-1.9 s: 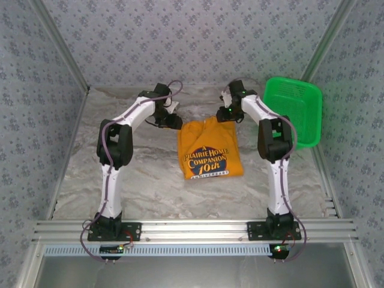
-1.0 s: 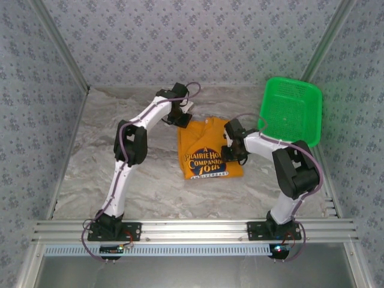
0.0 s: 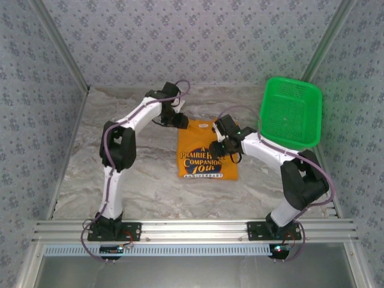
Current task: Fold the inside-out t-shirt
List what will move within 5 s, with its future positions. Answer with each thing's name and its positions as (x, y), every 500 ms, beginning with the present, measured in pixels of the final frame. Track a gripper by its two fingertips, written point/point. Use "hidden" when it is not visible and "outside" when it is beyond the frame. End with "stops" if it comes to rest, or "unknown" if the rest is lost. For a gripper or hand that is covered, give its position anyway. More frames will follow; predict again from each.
orange t-shirt: (207, 150) (209, 151) (205, 161) (201, 161) (200, 160) (200, 160) (200, 159) (198, 146) (189, 114) (191, 139) (193, 153)
robot's left gripper: (176, 127)/(185, 128) (180, 158)/(188, 159) (173, 177)/(182, 177) (168, 164)/(178, 162) (154, 152)/(168, 148) (163, 146)/(174, 143) (165, 145)/(171, 143) (178, 133)/(178, 133) (170, 73)/(170, 73) (164, 170)/(174, 179) (175, 164)/(183, 186)
robot's right gripper: (213, 153)/(221, 151) (205, 157)/(212, 156) (202, 146)/(204, 145) (193, 148)/(195, 148) (207, 119)/(215, 118) (210, 126)/(219, 126) (207, 127)/(209, 127) (206, 123)/(206, 123) (203, 75)/(203, 75) (215, 163)/(221, 156) (224, 178)/(227, 162)

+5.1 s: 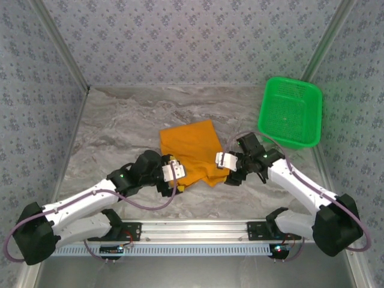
orange t-shirt: (193, 153) (193, 153) (194, 160) (196, 167) (199, 180) (200, 177) (200, 166) (205, 159) (206, 157) (203, 157) (201, 161)
robot's left gripper: (177, 164)/(183, 186) (179, 170)/(177, 188) (181, 182)/(179, 188) (179, 188)/(179, 188) (178, 194)/(178, 194) (174, 164)/(175, 164) (176, 147)/(176, 147) (176, 140)/(182, 142) (170, 112)/(179, 118) (179, 135)/(184, 142) (157, 127)/(169, 137)
robot's right gripper: (224, 179)/(226, 163) (226, 180)/(224, 164) (225, 181)/(222, 167) (228, 186)/(228, 185) (231, 198)/(231, 198) (226, 178)/(226, 178) (227, 168)/(227, 167) (234, 160)/(238, 154) (231, 143)/(239, 132) (222, 150)/(225, 144) (216, 158)/(216, 149)

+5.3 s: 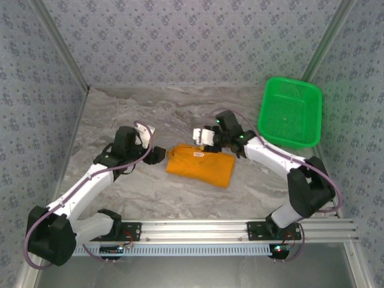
orange t-shirt: (200, 165) (199, 166) (199, 166) (199, 166) (199, 166) (191, 160) (180, 144) (178, 133) stops
robot's left gripper: (152, 145)/(164, 150) (145, 161)/(156, 158) (131, 158)/(149, 152) (148, 156)/(166, 150) (169, 163)/(188, 161) (163, 160)/(177, 157) (153, 148)/(165, 143) (143, 127)/(161, 122) (120, 116)/(142, 115) (118, 146)/(139, 149) (112, 140)/(132, 139)
robot's right gripper: (201, 146)/(202, 134) (175, 150)/(178, 142) (172, 150)/(175, 139) (208, 138)/(219, 130) (222, 163)/(232, 164) (216, 160)/(220, 161) (196, 133)/(198, 134) (202, 128)/(208, 131) (222, 115)/(242, 116) (254, 146)/(276, 147) (255, 144)/(275, 145)

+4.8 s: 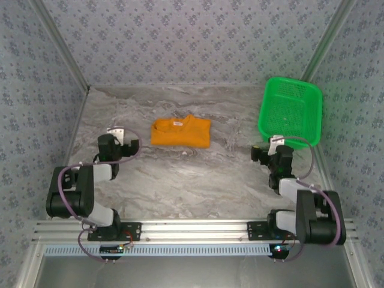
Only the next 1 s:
robot's right gripper: (256, 147)/(277, 148) (253, 138)/(273, 138) (254, 138)/(274, 138)

